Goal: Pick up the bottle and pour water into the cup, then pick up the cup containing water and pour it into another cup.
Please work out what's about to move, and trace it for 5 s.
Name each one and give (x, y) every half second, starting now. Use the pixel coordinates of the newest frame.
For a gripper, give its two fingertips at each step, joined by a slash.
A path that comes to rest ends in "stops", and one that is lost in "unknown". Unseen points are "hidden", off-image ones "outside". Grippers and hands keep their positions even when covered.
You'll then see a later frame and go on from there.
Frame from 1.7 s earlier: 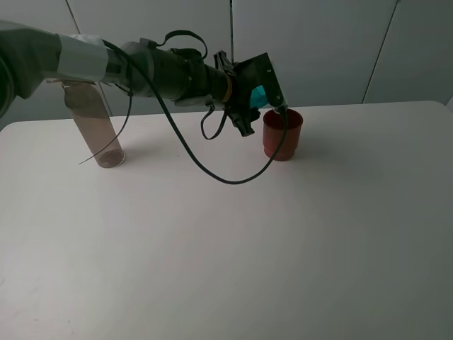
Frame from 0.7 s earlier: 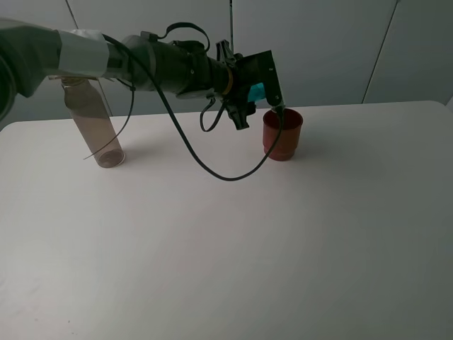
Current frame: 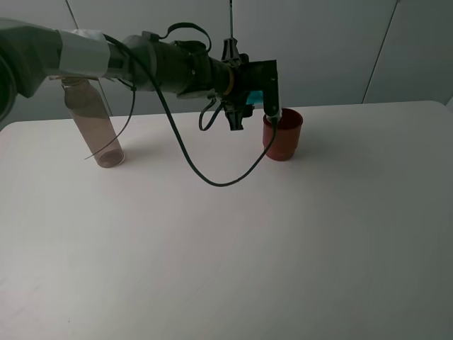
teal translucent cup: (254, 89) (255, 90) (256, 90) (257, 90) (258, 90) (260, 89) (261, 88) (262, 88) (264, 88) (272, 86) (260, 90)
black robot gripper: (256, 108)/(255, 69) (255, 108)/(257, 69) (253, 108)/(258, 70) (252, 108)/(260, 70) (251, 106)/(263, 70) (251, 105)/(265, 70) (251, 104)/(267, 70) (251, 103)/(268, 69) (254, 104)/(269, 69) (271, 103)/(270, 71) (276, 104)/(252, 81)

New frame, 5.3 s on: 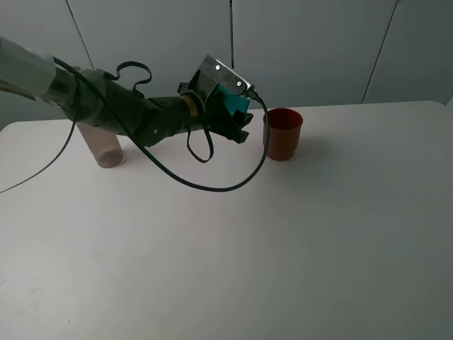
teal translucent cup: (232, 103) (214, 120) (195, 136) (189, 140) (187, 141) stops
black robot gripper: (251, 116)/(224, 95) (232, 130)/(203, 113) (214, 145)/(183, 132) (203, 127)/(174, 116) (195, 100)/(170, 90) (187, 72)/(166, 65) outside outside outside outside outside

